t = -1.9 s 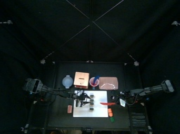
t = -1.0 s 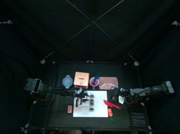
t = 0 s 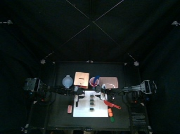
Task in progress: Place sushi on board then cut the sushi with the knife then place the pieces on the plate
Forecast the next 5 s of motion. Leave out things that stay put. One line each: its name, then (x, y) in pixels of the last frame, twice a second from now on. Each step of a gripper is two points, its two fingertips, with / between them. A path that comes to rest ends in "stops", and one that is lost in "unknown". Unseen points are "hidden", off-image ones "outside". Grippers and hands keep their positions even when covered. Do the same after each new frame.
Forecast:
dark green sushi piece: (92, 96) (92, 96) (92, 96) (92, 96) (93, 93) (100, 86) (102, 85) (103, 84) stops
right gripper: (96, 91)/(95, 95) (94, 92)/(93, 97) (92, 94)/(92, 98) (91, 95)/(91, 98) (93, 92)/(92, 94) (100, 84)/(99, 87) (102, 83)/(101, 86) (103, 82)/(102, 85) (99, 89)/(98, 92) (94, 96)/(94, 100) (92, 98)/(92, 102)

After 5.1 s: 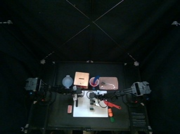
dark green sushi piece: (92, 101) (93, 98) (95, 95) (104, 87) (108, 83) (108, 84) hidden (108, 84) stops
right gripper: (92, 99)/(92, 102) (93, 96)/(93, 99) (95, 93)/(95, 96) (104, 85)/(103, 88) (108, 82)/(107, 85) (106, 84)/(105, 87) (100, 91)/(99, 94) (93, 99)/(93, 103) (92, 102)/(92, 107) stops

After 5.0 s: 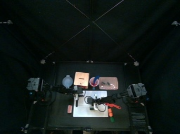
dark green sushi piece: (92, 104) (101, 91) (109, 84) (113, 84) stops
dark green sushi piece: (92, 109) (92, 109) (92, 109) (92, 109) (92, 109) (92, 109) (92, 109) (92, 109) (92, 109) (95, 103) (103, 89)
right gripper: (91, 102)/(91, 105) (101, 90)/(100, 93) (109, 83)/(108, 85) (113, 82)/(112, 85) (113, 82)/(111, 85) (106, 88)/(105, 92) (98, 99)/(97, 103) (95, 102)/(95, 106) (92, 106)/(93, 109) (94, 101)/(94, 104) (103, 87)/(102, 90)

